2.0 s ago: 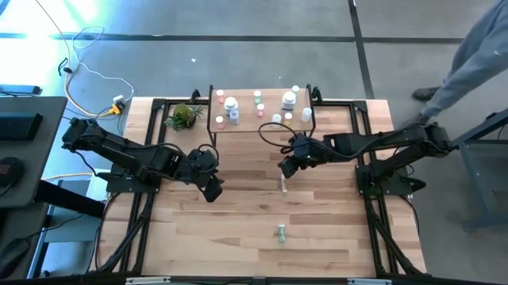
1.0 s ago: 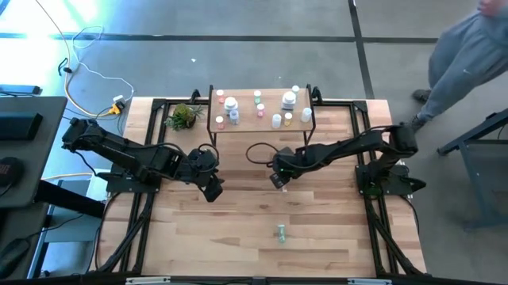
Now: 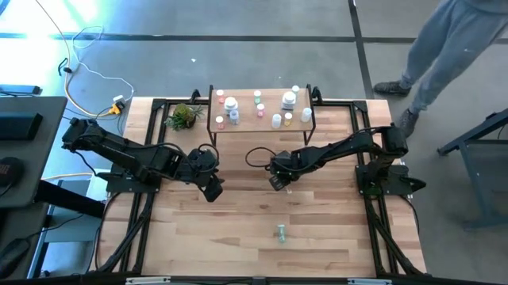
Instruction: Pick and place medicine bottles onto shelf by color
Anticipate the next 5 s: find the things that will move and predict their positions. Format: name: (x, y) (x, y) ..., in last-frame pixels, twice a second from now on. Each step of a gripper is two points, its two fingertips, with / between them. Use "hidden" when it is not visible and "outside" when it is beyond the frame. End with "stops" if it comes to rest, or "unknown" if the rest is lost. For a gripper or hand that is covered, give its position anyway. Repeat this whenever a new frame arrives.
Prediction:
small pale bottle with white cap: (286, 185) (287, 185) (283, 183) (272, 177) hidden (230, 143) (227, 140) (223, 133) stops
robot's left gripper: (219, 172)/(224, 181) (219, 172)/(224, 181) (218, 172)/(224, 181) (216, 168)/(221, 178) (208, 152)/(212, 162) (212, 141)/(216, 150) (219, 137)/(220, 146) (222, 132)/(223, 141) (226, 132)/(226, 139) stops
robot's right gripper: (282, 179)/(286, 177) (283, 179)/(285, 177) (277, 178)/(279, 175) (263, 171)/(266, 169) (245, 153)/(248, 150) (228, 136)/(230, 133) (222, 131)/(224, 128) (219, 126)/(221, 123) stops

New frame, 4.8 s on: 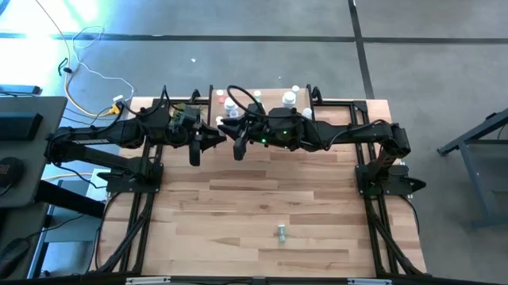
small pale bottle with white cap: (221, 130) (222, 133) (226, 139) hidden hidden (241, 145) (242, 144) (244, 140) (252, 120) (262, 90) (269, 81)
robot's left gripper: (227, 135)/(227, 138) (225, 134)/(226, 138) (230, 139)/(230, 143) (239, 149)/(240, 153) (242, 147)/(243, 152) (243, 145)/(243, 150) (243, 145)/(243, 149) (242, 139)/(243, 151) (238, 126)/(242, 139) (231, 106)/(237, 117) (226, 99)/(234, 109)
robot's right gripper: (219, 125)/(221, 121) (219, 127)/(224, 119) (228, 135)/(231, 126) (235, 145)/(237, 135) (237, 148)/(240, 138) (239, 145)/(240, 141) (239, 145)/(240, 141) (239, 141)/(240, 137) (249, 122)/(250, 118) (259, 87)/(261, 84) (269, 78)/(271, 75)

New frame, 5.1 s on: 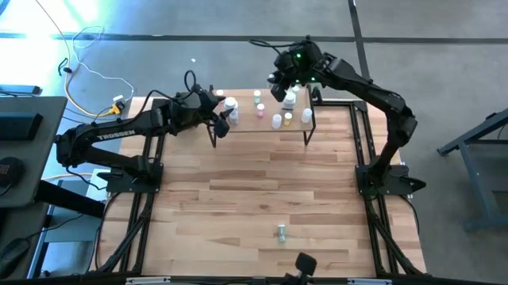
small pale bottle with white cap: (271, 81) (256, 104) (246, 102) (247, 104) (248, 105) (248, 107) stops
robot's right gripper: (268, 80)/(270, 77) (253, 104)/(254, 101) (243, 102)/(244, 98) (246, 96)/(248, 93) (247, 104)/(248, 101) (246, 106)/(247, 103) (245, 113)/(245, 110) (245, 114)/(246, 110) (246, 113)/(247, 107) stops

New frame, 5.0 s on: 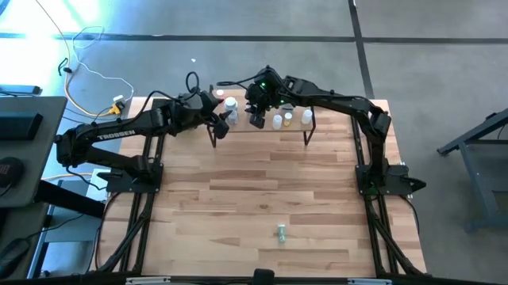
robot's left gripper: (224, 101)/(232, 111) (219, 102)/(227, 112) (209, 114)/(216, 125) (212, 138)/(214, 150) (205, 153)/(206, 165) (204, 157)/(205, 169) stops
robot's right gripper: (246, 111)/(247, 105) (247, 105)/(248, 99) (253, 108)/(255, 103) (251, 142)/(253, 137) (261, 170)/(263, 164) (273, 198)/(276, 192) (280, 218)/(285, 214) (279, 221)/(285, 216) (277, 225)/(284, 221) (279, 229)/(287, 226) (280, 232)/(287, 229)

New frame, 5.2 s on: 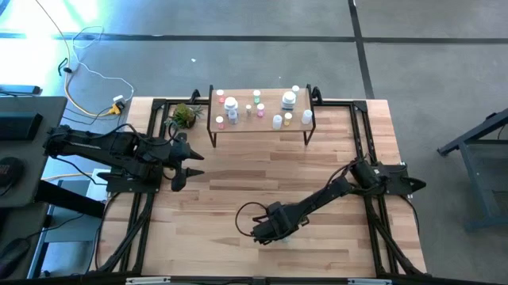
teal bottle with white cap: (283, 234) (284, 234) hidden hidden (271, 141) (251, 132) (241, 136) stops
robot's left gripper: (204, 160)/(204, 173) (204, 160)/(204, 173) (204, 160)/(204, 173) (206, 160)/(206, 172) (213, 145)/(214, 158) (220, 133)/(220, 145) (233, 133)/(233, 145) (247, 135)/(245, 148) (249, 137)/(248, 146) stops
robot's right gripper: (280, 232)/(286, 229) (281, 231)/(284, 229) (268, 211)/(271, 209) (261, 177)/(264, 175) (267, 139)/(271, 137) (245, 128)/(248, 125) (237, 137)/(239, 133) (237, 137)/(238, 133) (238, 138)/(239, 134) (238, 138)/(239, 134) (239, 143)/(243, 135)

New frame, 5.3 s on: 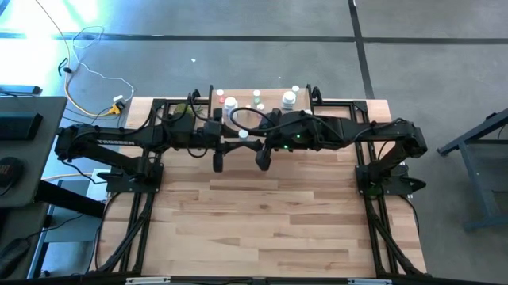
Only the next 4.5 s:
teal bottle with white cap: (244, 138) (243, 127) (241, 123) (241, 121) (241, 121) (241, 121) (241, 121) (242, 121) (245, 118) (256, 104)
robot's left gripper: (248, 136)/(248, 142) (245, 126)/(246, 131) (244, 121)/(245, 126) (243, 121)/(245, 126) (243, 121)/(245, 126) (243, 121)/(245, 126) (243, 120)/(245, 126) (243, 119)/(244, 126) (240, 113)/(244, 126) (237, 107)/(242, 120)
robot's right gripper: (242, 143)/(246, 134) (245, 131)/(250, 123) (243, 118)/(247, 109) (235, 123)/(238, 114) (235, 123)/(238, 116) (236, 122)/(238, 117) (236, 122)/(238, 117) (236, 121)/(239, 117) (240, 117)/(242, 112) (251, 102)/(254, 98)

